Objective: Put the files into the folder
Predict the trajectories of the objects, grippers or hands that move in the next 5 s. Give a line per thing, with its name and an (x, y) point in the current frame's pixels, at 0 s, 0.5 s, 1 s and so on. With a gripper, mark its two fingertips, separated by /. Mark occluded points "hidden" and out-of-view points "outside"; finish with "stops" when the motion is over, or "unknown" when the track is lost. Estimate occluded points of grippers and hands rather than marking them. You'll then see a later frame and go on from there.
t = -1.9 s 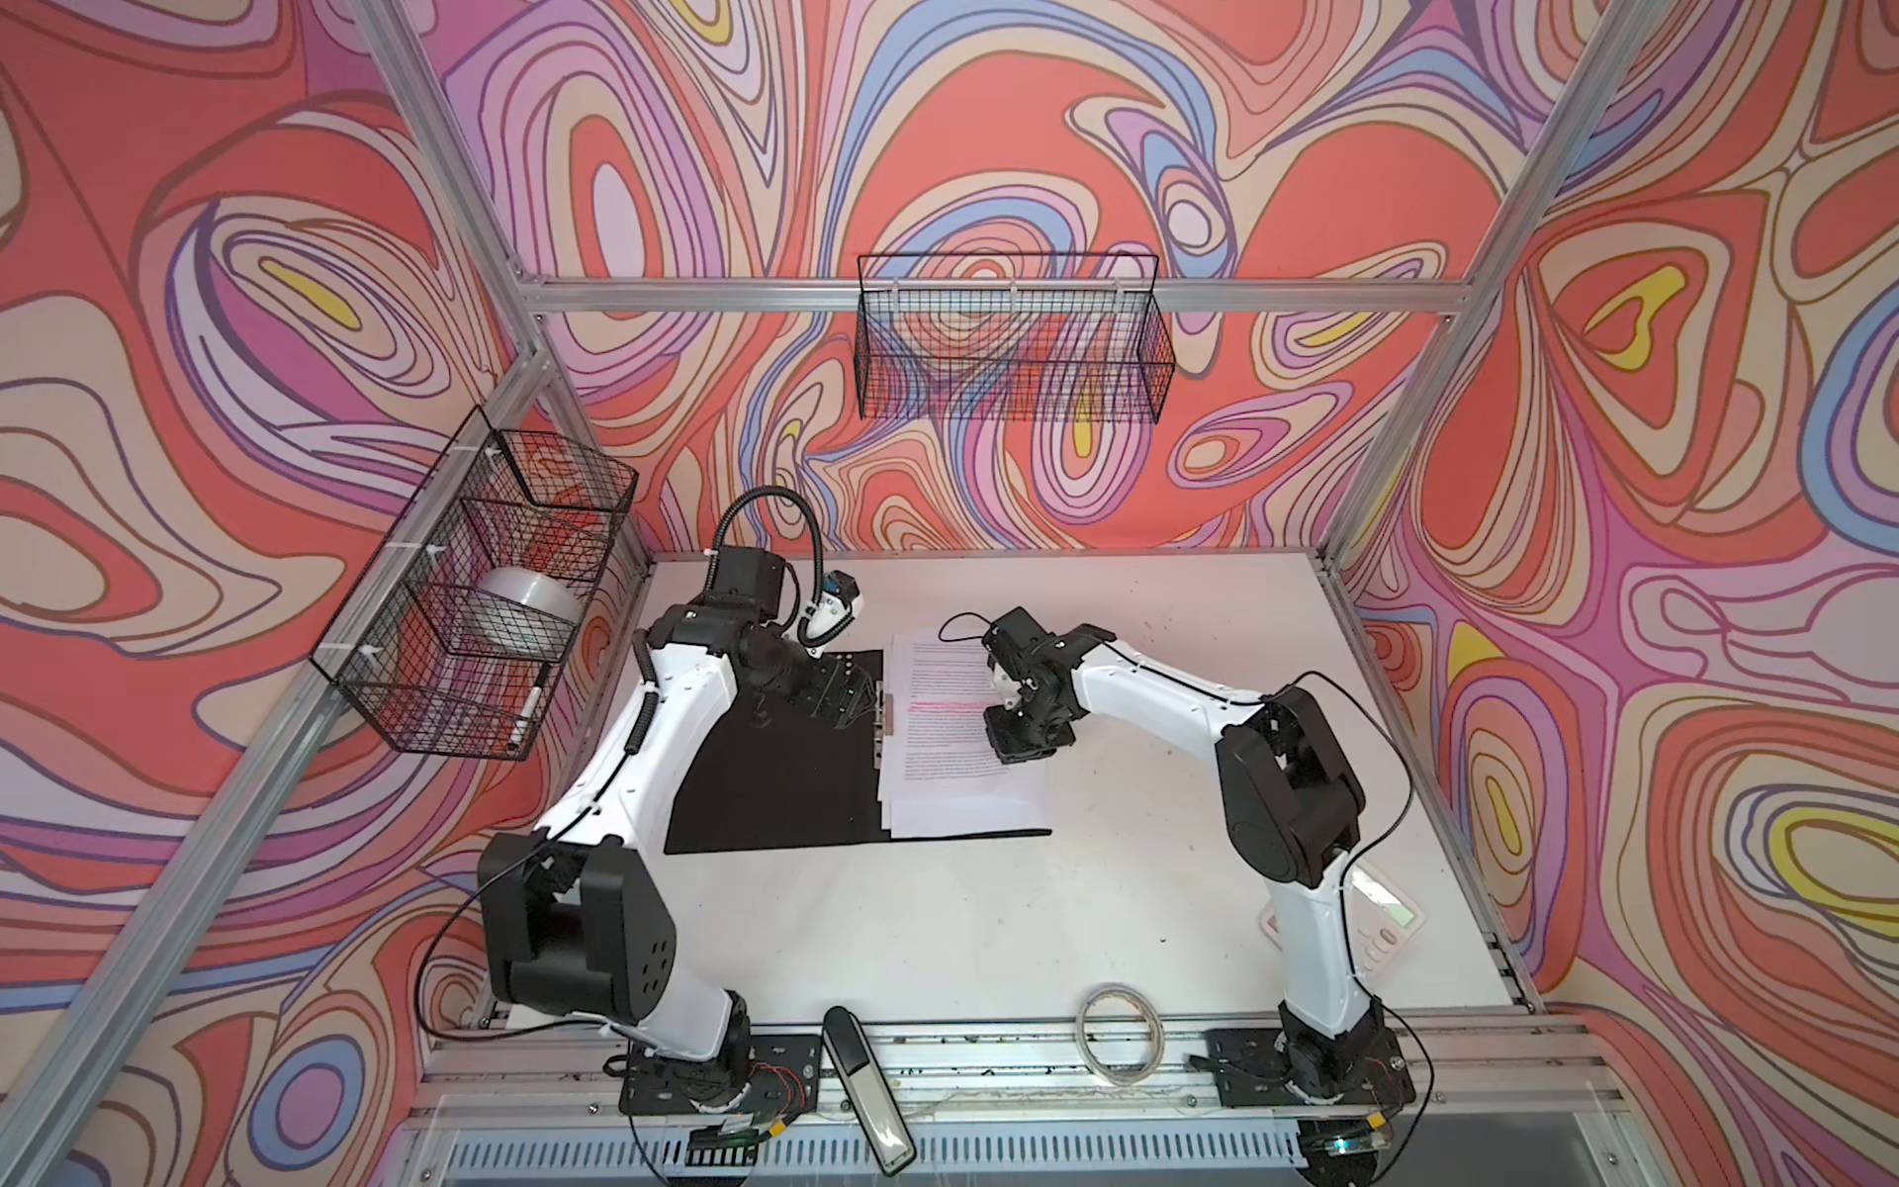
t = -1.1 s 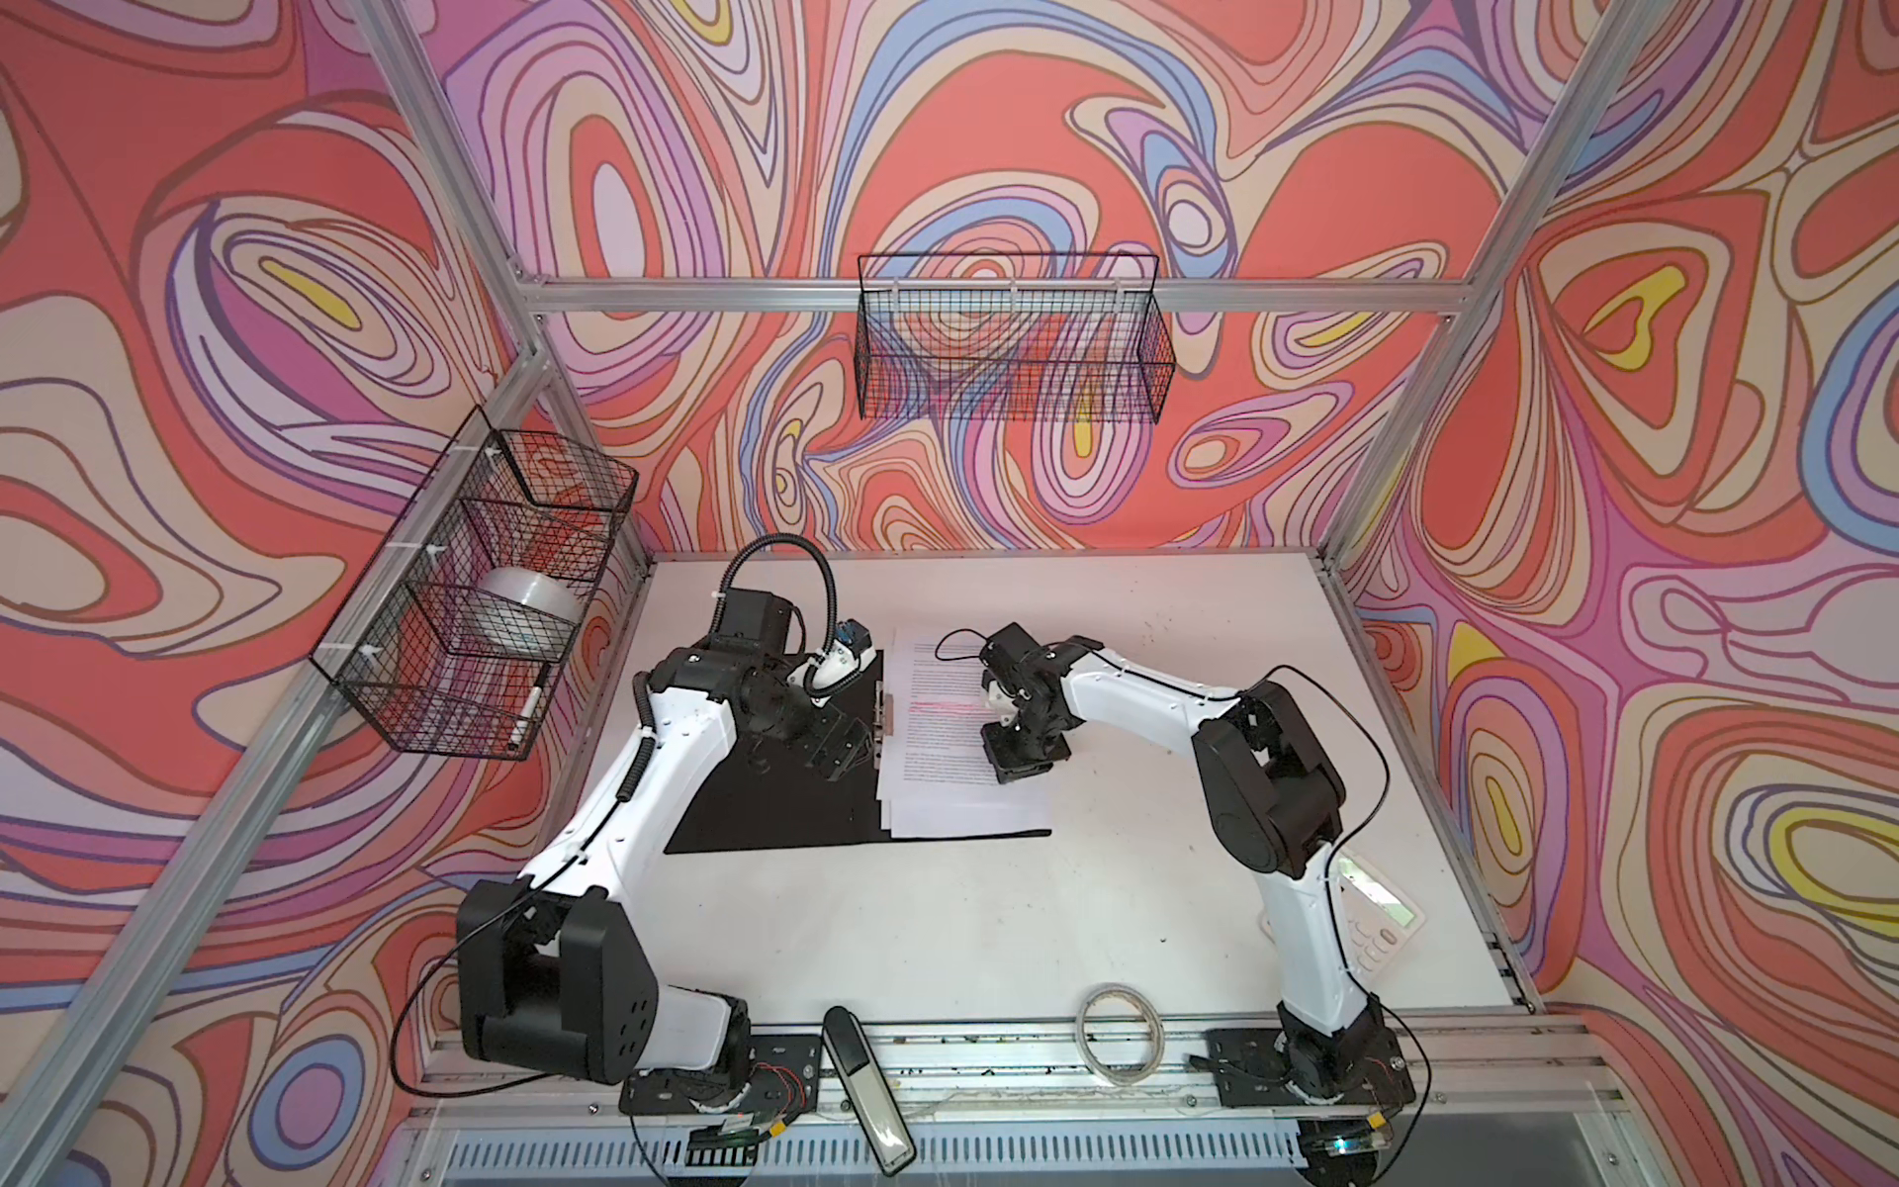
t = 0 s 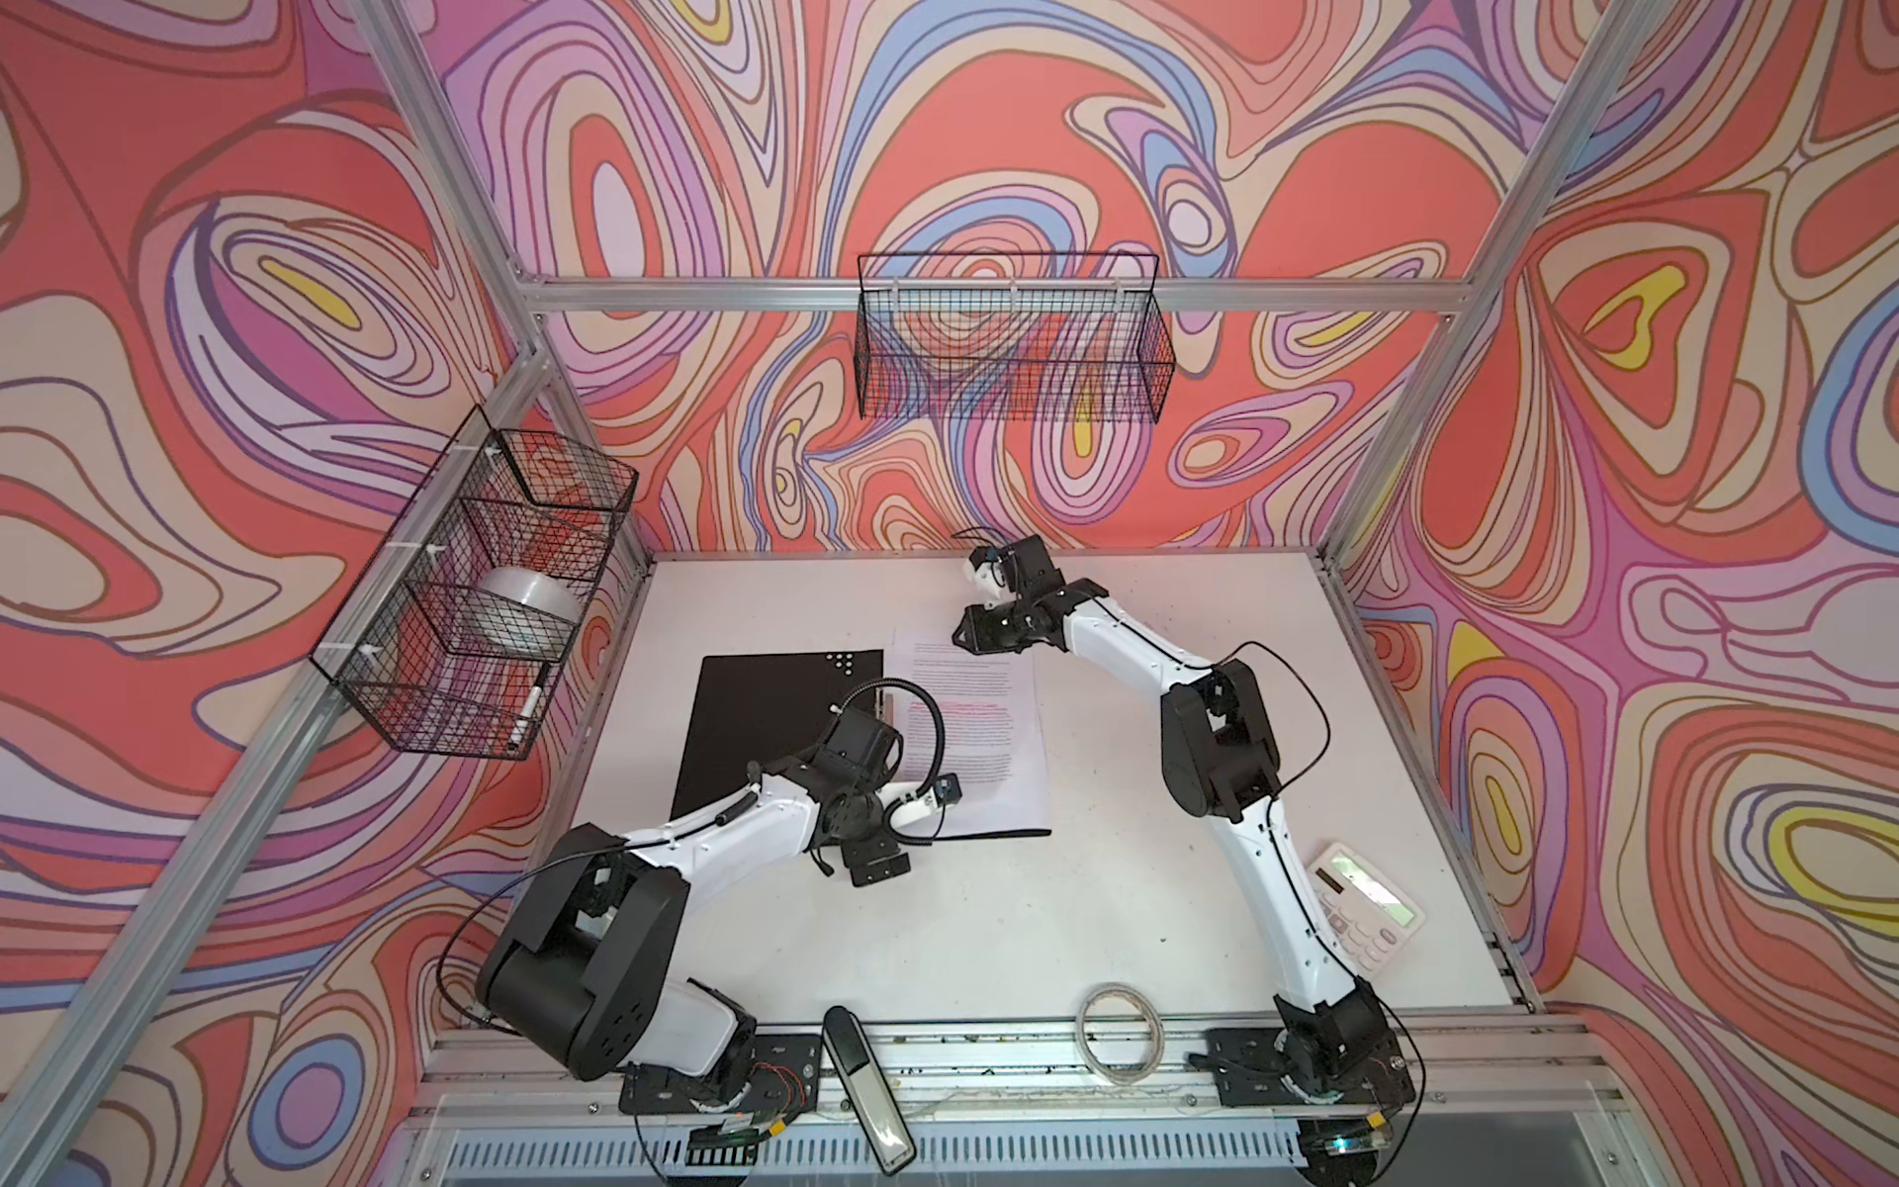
robot's left gripper: (884, 791)/(900, 864) (906, 778)/(916, 852) (912, 769)/(920, 843) (914, 768)/(922, 842) (913, 767)/(922, 841) (873, 760)/(908, 827) (835, 695)/(898, 703) (850, 710)/(910, 706) (870, 717)/(925, 710) stops
robot's right gripper: (956, 638)/(966, 637) (974, 618)/(986, 618) (973, 625)/(989, 625) (969, 639)/(982, 638) (966, 641)/(983, 640) (1017, 605)/(1044, 610) (1056, 683)/(1084, 699) (1051, 689)/(1076, 706) (1025, 695)/(1049, 712) (1012, 704)/(1036, 721) (1010, 715)/(1038, 729)

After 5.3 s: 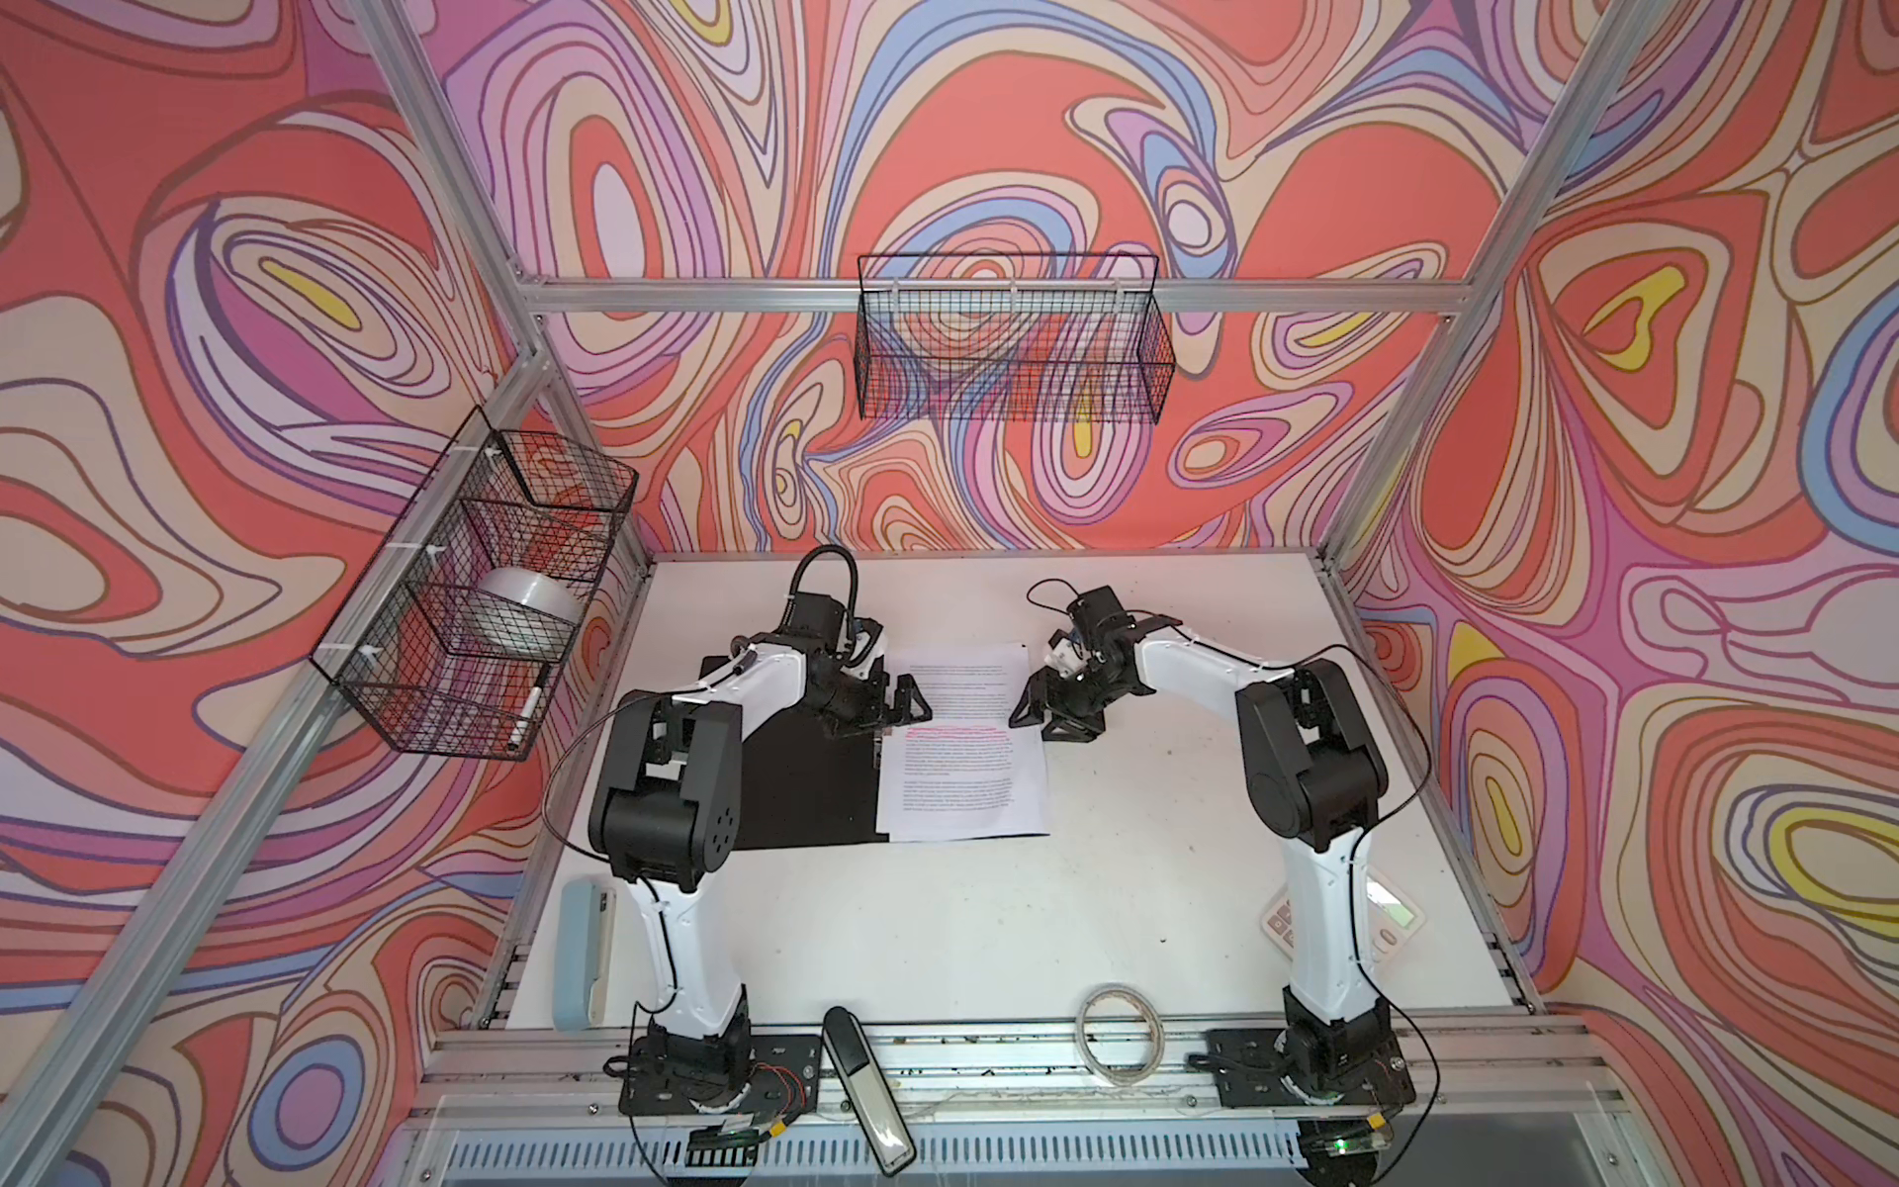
robot's right gripper: (1011, 724)/(1041, 737) (1006, 740)/(1039, 750) (1007, 746)/(1042, 755) (1008, 761)/(1044, 769) (1003, 764)/(1039, 772) (1000, 760)/(1037, 767) (1007, 690)/(1045, 696) (1007, 675)/(1043, 681) (1004, 679)/(1039, 683) (989, 675)/(1023, 678) (1001, 659)/(1039, 661)

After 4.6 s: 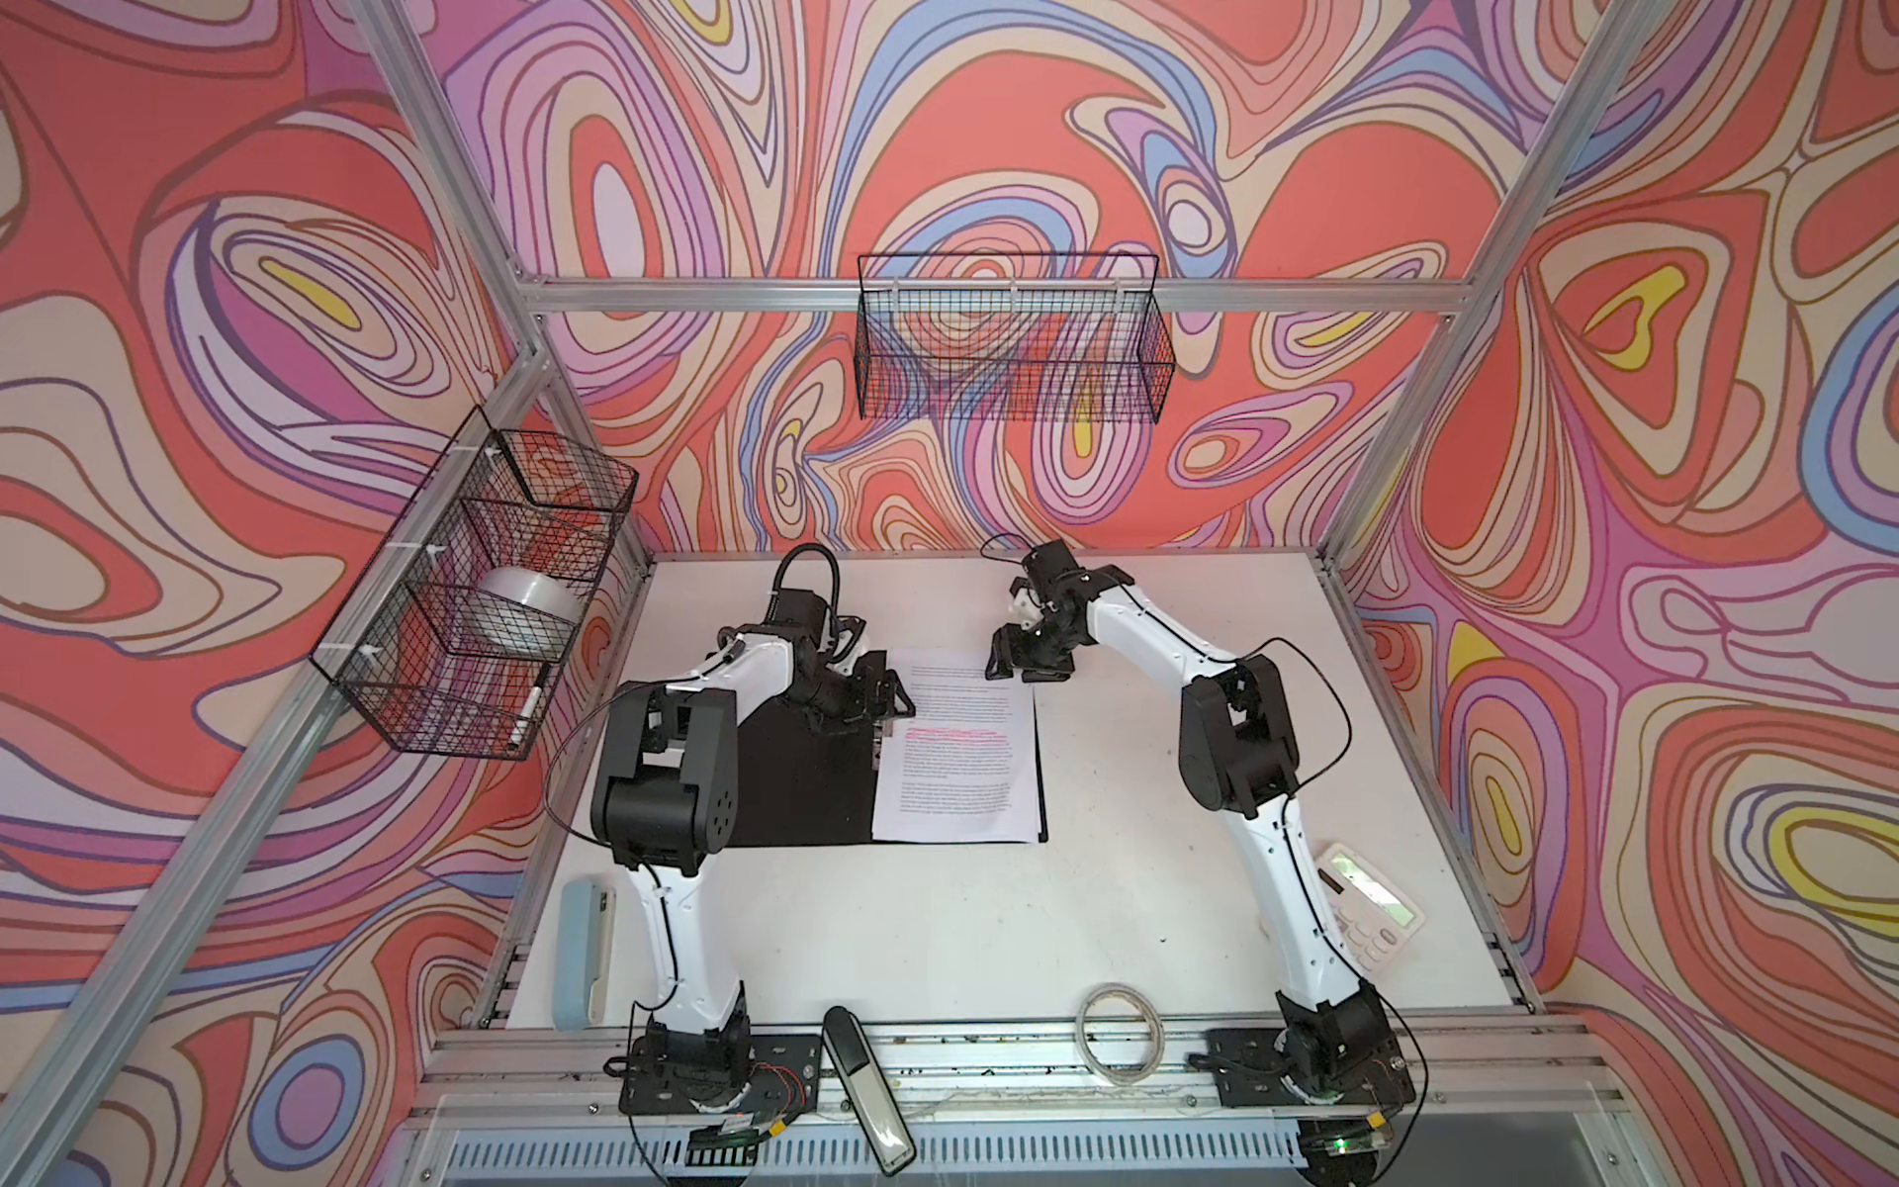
robot's right gripper: (989, 675)/(1023, 678) (1003, 655)/(1041, 658) (1001, 653)/(1039, 657) (993, 655)/(1029, 659) (993, 653)/(1030, 657) (1018, 635)/(1057, 642) (1007, 645)/(1044, 655) (1000, 644)/(1035, 654) (1002, 652)/(1039, 661) stops

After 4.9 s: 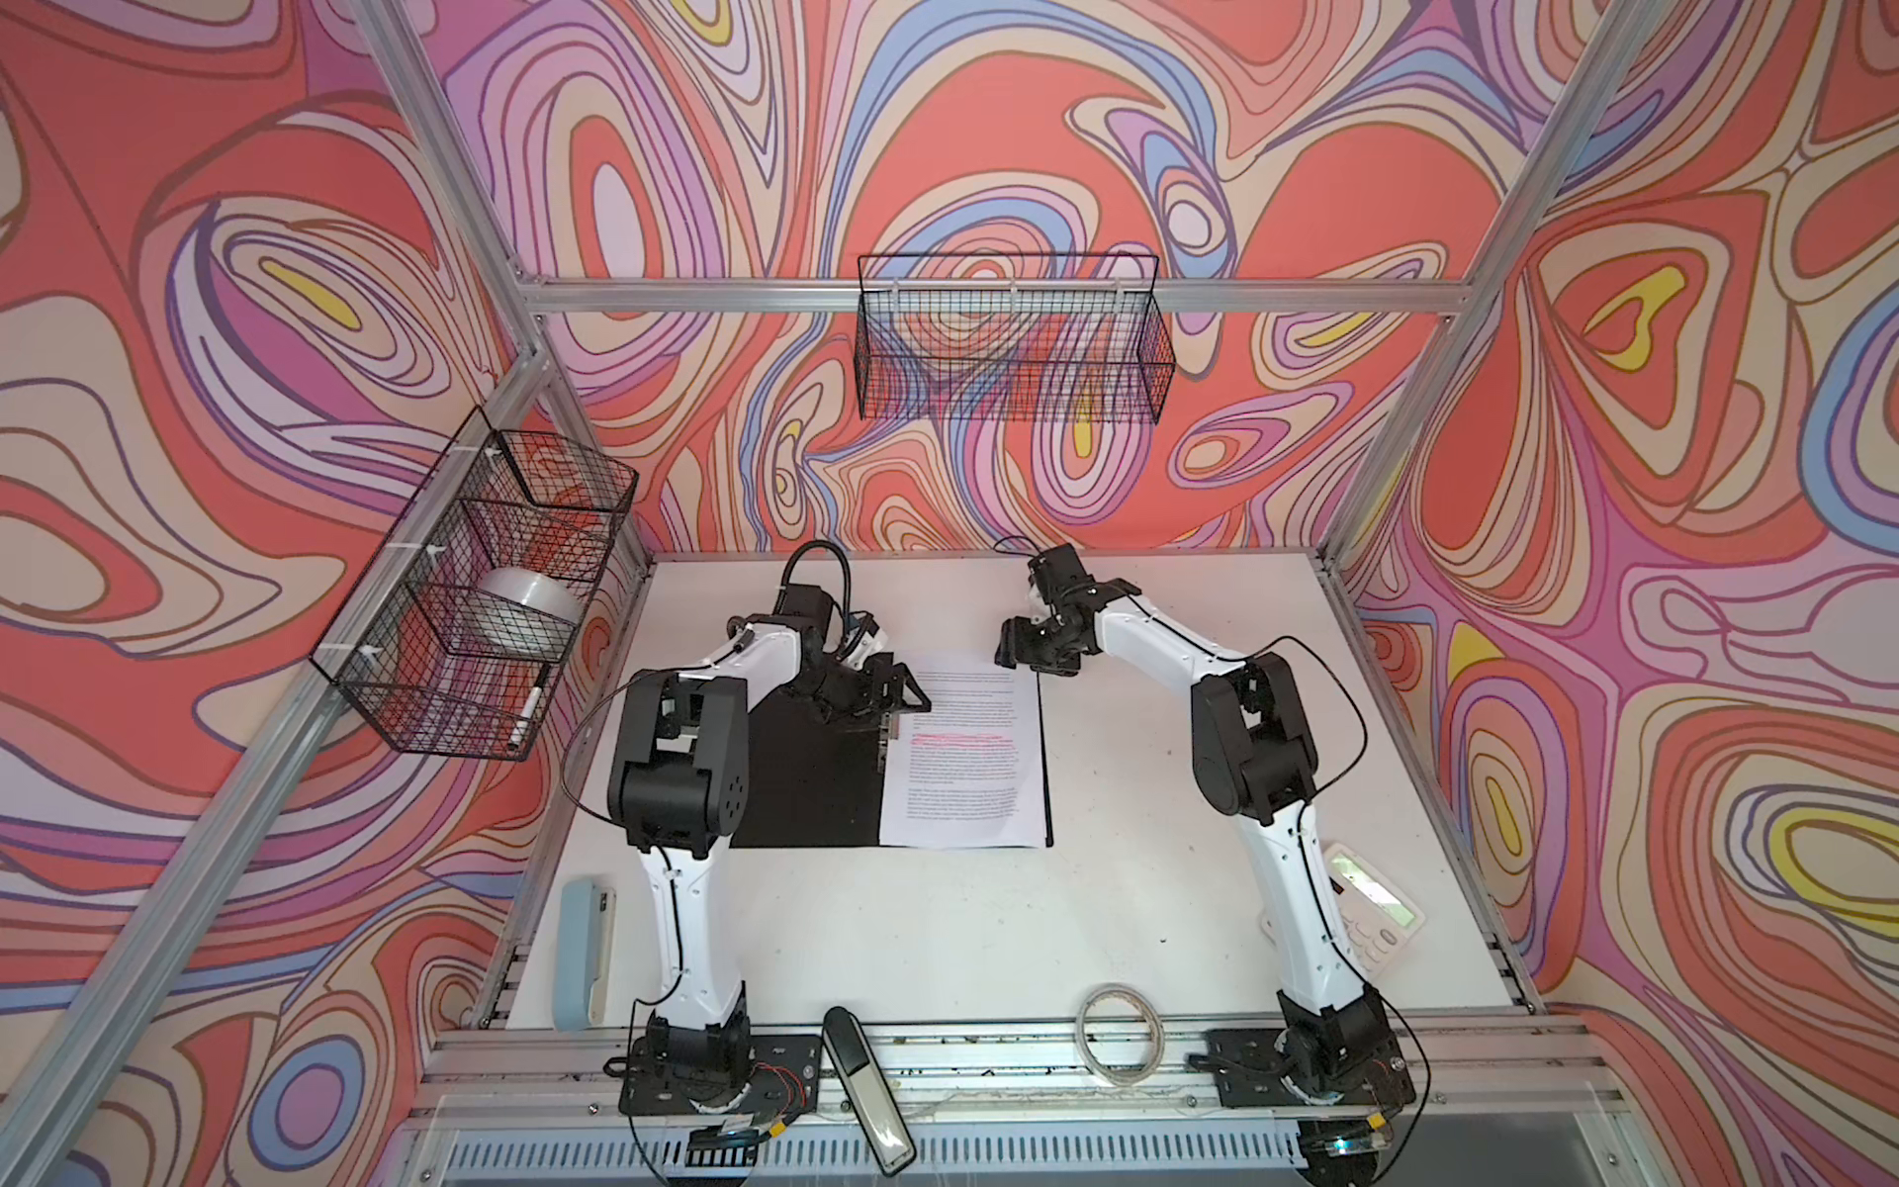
robot's left gripper: (881, 724)/(927, 708) (878, 724)/(926, 708) (844, 665)/(898, 676) (904, 791)/(933, 860) (927, 794)/(950, 868) (950, 796)/(966, 871) (955, 786)/(971, 860) (956, 776)/(972, 850) (957, 772)/(973, 845) (953, 768)/(975, 841) (837, 653)/(904, 687)
robot's right gripper: (996, 659)/(1035, 664) (992, 656)/(1032, 660) (994, 629)/(1033, 631) (966, 630)/(1000, 632) (970, 616)/(1002, 619) (971, 627)/(1002, 631) (972, 643)/(1002, 645) (974, 647)/(1003, 647) (975, 650)/(1005, 649) (981, 643)/(1013, 643) (1011, 606)/(1039, 608)

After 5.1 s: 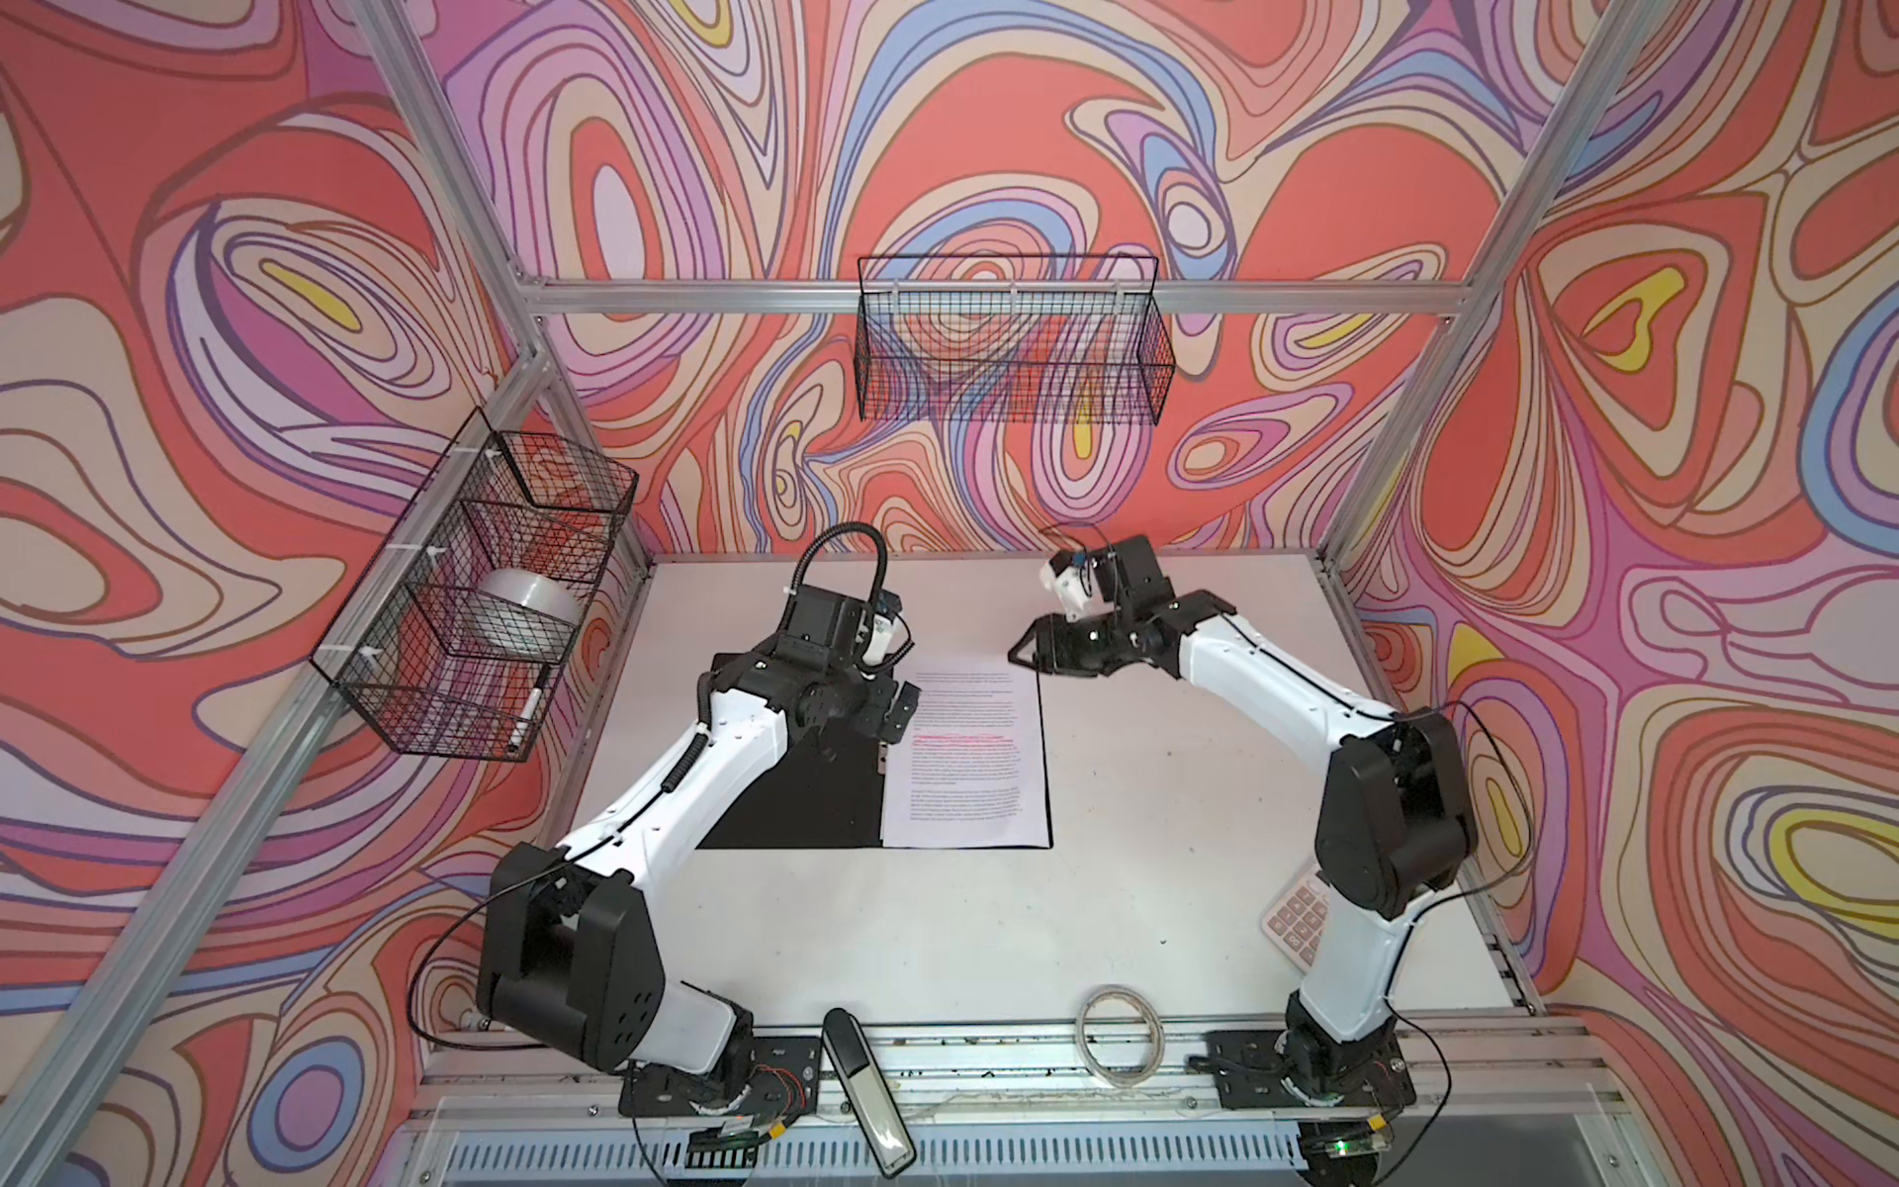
robot's left gripper: (846, 674)/(912, 706) (895, 722)/(953, 744) (921, 742)/(971, 759) (926, 753)/(969, 767) (925, 763)/(968, 775) (928, 707)/(974, 725) (921, 723)/(968, 740) (895, 702)/(955, 719) (820, 693)/(884, 678) (838, 725)/(895, 703) (861, 745)/(910, 717)
robot's right gripper: (1009, 659)/(1031, 662) (1008, 797)/(1023, 803) (993, 809)/(1001, 813) (994, 830)/(1000, 833) (988, 831)/(994, 834) (987, 809)/(995, 812) (991, 808)/(998, 812) (996, 826)/(1003, 829) (995, 829)/(1004, 833) (990, 740)/(1007, 745) (1066, 738)/(1086, 750)

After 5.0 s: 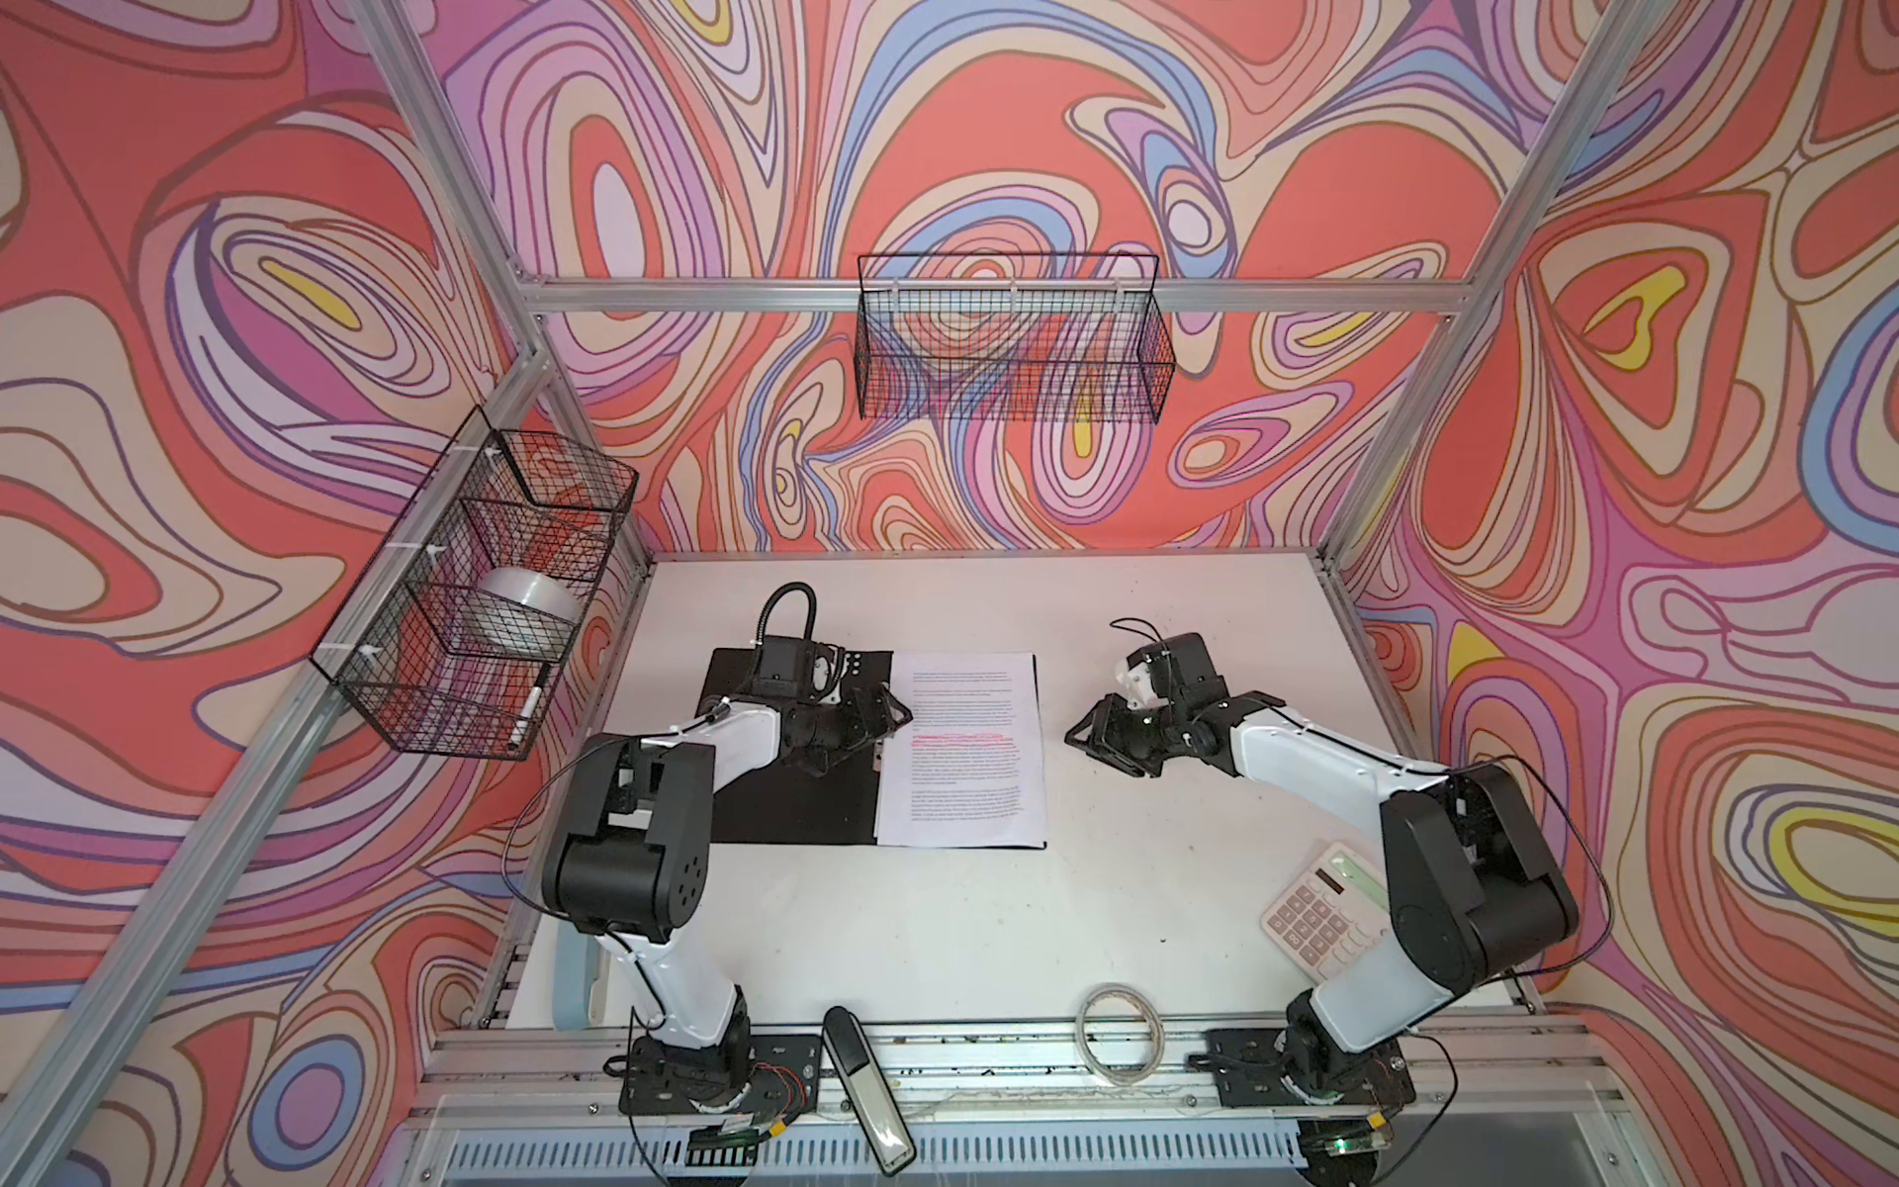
white printed paper sheets: (958, 748) (966, 748) (998, 743) (1037, 737) stops
black folder: (866, 745) (874, 745) (903, 742) (937, 740) stops
robot's left gripper: (859, 746)/(909, 718) (878, 738)/(921, 707) (916, 741)/(959, 704) (954, 725)/(996, 685) (929, 740)/(972, 701) (936, 746)/(977, 705) (940, 742)/(979, 702) (942, 741)/(981, 700) (942, 741)/(980, 699) (882, 697)/(933, 670) (849, 744)/(906, 745)
robot's right gripper: (1066, 738)/(1085, 750) (1079, 727)/(1097, 741) (1127, 730)/(1145, 745) (1152, 726)/(1171, 742) (1126, 742)/(1143, 759) (1113, 746)/(1129, 763) (1112, 746)/(1127, 763) (1100, 752)/(1115, 769) (1098, 744)/(1114, 759) (1052, 631)/(1069, 639) (974, 649)/(989, 655)

